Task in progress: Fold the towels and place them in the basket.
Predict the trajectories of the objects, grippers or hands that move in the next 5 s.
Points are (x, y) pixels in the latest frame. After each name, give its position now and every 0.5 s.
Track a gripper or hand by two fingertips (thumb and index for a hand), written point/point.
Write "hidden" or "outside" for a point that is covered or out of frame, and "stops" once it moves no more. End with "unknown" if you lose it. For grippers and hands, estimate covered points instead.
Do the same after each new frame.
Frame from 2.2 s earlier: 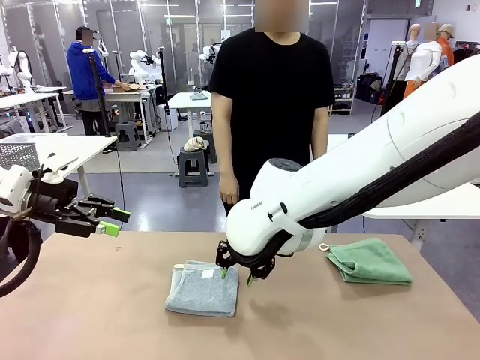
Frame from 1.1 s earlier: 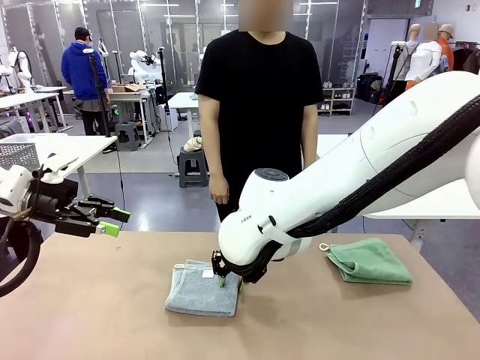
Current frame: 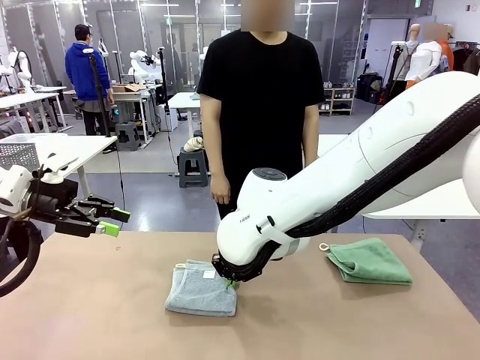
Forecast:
light blue towel: (203, 290) (203, 290) (254, 279) (312, 243) (329, 215) (331, 212) (334, 208) (335, 224) (337, 240) (338, 252) (338, 246)
robot's right gripper: (230, 286)/(228, 286) (231, 284)/(229, 283) (274, 255)/(272, 255) (316, 210)/(314, 210) (335, 182)/(333, 182) (338, 177)/(336, 177) (338, 177)/(336, 177) (338, 200)/(336, 200) (340, 218)/(338, 218) (343, 223)/(342, 223) (345, 218)/(344, 218)

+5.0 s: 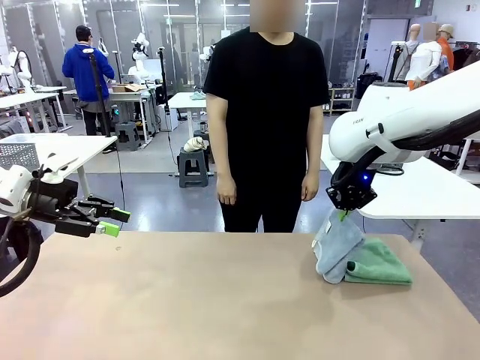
light blue towel: (338, 246) (350, 249) (361, 251) (363, 256) stops
hand on the left: (235, 200)/(233, 205) (238, 199)/(236, 204) (241, 199)/(239, 204) (250, 197)/(247, 202) (257, 197)/(254, 201) (258, 197)/(255, 202) (247, 204)/(245, 209) (219, 211)/(217, 216) (223, 214)/(220, 219) (235, 215)/(232, 221) (242, 215)/(239, 221)
hand on the right: (302, 198)/(305, 201) (305, 197)/(307, 200) (307, 196)/(310, 200) (311, 197)/(315, 200) (315, 198)/(319, 201) (315, 200)/(318, 203) (313, 200)/(316, 203) (290, 205)/(293, 208) (322, 213)/(326, 220) (369, 223)/(373, 234) (385, 237)/(397, 247)
robot's right gripper: (345, 218)/(344, 218) (362, 223)/(360, 223) (380, 233)/(378, 233) (391, 235)/(374, 238) (410, 201)/(385, 204) (462, 116)/(422, 112) (461, 87)/(421, 78) stops

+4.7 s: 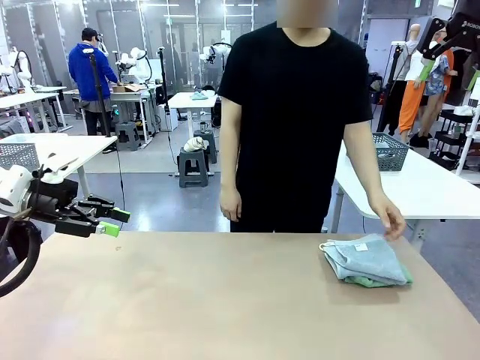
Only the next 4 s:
light blue towel: (365, 259) (365, 257) (364, 254) (349, 229) (352, 179) (370, 132) (377, 139) (378, 146) (378, 146)
green towel: (370, 265) (370, 265) (368, 264) (358, 236) (355, 183) (371, 139) hidden hidden hidden
hand on the left: (239, 216)/(236, 221) (244, 215)/(241, 220) (246, 215)/(243, 220) (220, 226)/(217, 231) (246, 234)/(242, 241) (274, 226)/(280, 229) (288, 213)/(296, 215) (298, 208)/(307, 210) (309, 210)/(318, 212)
hand on the right: (388, 227)/(391, 239) (384, 243)/(400, 253) (377, 256)/(404, 263) (357, 217)/(375, 218) (355, 166)/(363, 162) (369, 123)/(366, 127) (371, 134)/(372, 136) (369, 138)/(375, 134) outside

